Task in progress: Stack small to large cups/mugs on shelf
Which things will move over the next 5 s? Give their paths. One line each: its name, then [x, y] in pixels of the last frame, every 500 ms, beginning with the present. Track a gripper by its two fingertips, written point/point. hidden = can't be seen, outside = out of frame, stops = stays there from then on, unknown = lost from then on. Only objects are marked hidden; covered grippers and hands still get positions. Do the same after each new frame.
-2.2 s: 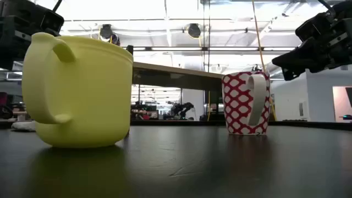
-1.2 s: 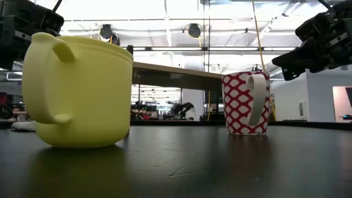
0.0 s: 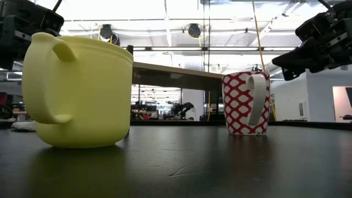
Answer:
left gripper: [90, 54]/[80, 70] [90, 54]/[80, 70] [90, 54]/[80, 70] [90, 54]/[80, 70] [90, 54]/[80, 70] [90, 54]/[80, 70] [90, 51]/[81, 68] [92, 39]/[82, 59] [93, 32]/[83, 54] [93, 32]/[83, 54] [93, 23]/[84, 47]
right gripper: [272, 61]/[286, 80] [272, 61]/[286, 80] [272, 61]/[286, 80] [272, 61]/[286, 80] [272, 61]/[286, 80] [272, 61]/[286, 80] [272, 61]/[286, 80] [272, 61]/[286, 80] [272, 61]/[286, 80] [271, 52]/[285, 74] [270, 44]/[283, 69]

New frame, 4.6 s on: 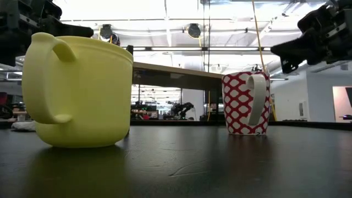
left gripper: [93, 32]/[83, 54] [93, 21]/[84, 45] [93, 11]/[83, 38] [94, 4]/[86, 32] [94, 4]/[90, 32] [90, 22]/[95, 40] [85, 44]/[99, 46] [81, 53]/[98, 54] [79, 60]/[96, 61] [80, 63]/[97, 64] [84, 69]/[101, 69]
right gripper: [271, 50]/[284, 73] [270, 42]/[283, 68] [270, 41]/[282, 67] [270, 44]/[283, 68] [270, 45]/[283, 69] [270, 47]/[283, 70] [271, 50]/[283, 72] [271, 51]/[283, 72] [271, 52]/[284, 73] stops

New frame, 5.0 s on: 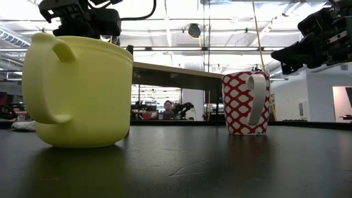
clear glass mug: hidden hidden hidden hidden hidden hidden hidden hidden [99, 33] [112, 25] [134, 9]
left gripper: [84, 69]/[101, 69] [89, 76]/[104, 76] [91, 80]/[104, 80] [94, 85]/[104, 84] [97, 86]/[102, 85] [98, 86]/[101, 85] [99, 84]/[102, 83] [97, 67]/[102, 65] [95, 46]/[101, 43] [106, 23]/[110, 20] [123, 5]/[126, 4]

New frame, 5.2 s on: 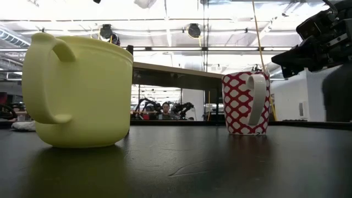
clear glass mug: [143, 1] hidden hidden [155, 25] [154, 31] [153, 39] [154, 40] [153, 41] [151, 45] stops
left gripper: [130, 0]/[133, 0] outside outside [151, 24]/[153, 22] [152, 29]/[154, 28] [152, 36]/[154, 35] [152, 36]/[154, 35] [151, 37]/[154, 36] [149, 40]/[152, 39] [148, 45]/[150, 44] [148, 50]/[151, 49]

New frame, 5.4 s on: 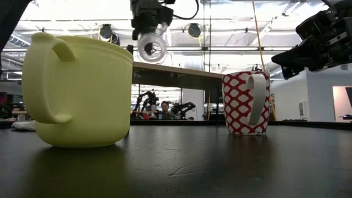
left gripper: [149, 54]/[151, 52] [149, 51]/[151, 49] [149, 48]/[151, 46] [149, 45]/[151, 44] [149, 43]/[151, 41] [149, 40]/[152, 36] [134, 4]/[140, 0] [126, 2]/[115, 6] [117, 0]/[90, 13] [104, 8]/[76, 32] [94, 22]/[70, 46]

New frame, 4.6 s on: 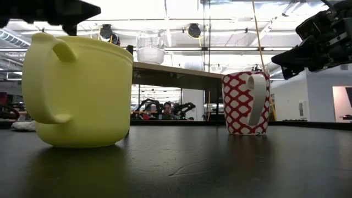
left gripper: [101, 10]/[73, 37] [92, 25]/[69, 48] [89, 31]/[67, 53] [89, 26]/[69, 48] [89, 15]/[74, 37] [90, 4]/[79, 26] outside outside [101, 24]/[127, 13] [98, 33]/[129, 22] [96, 38]/[130, 28]

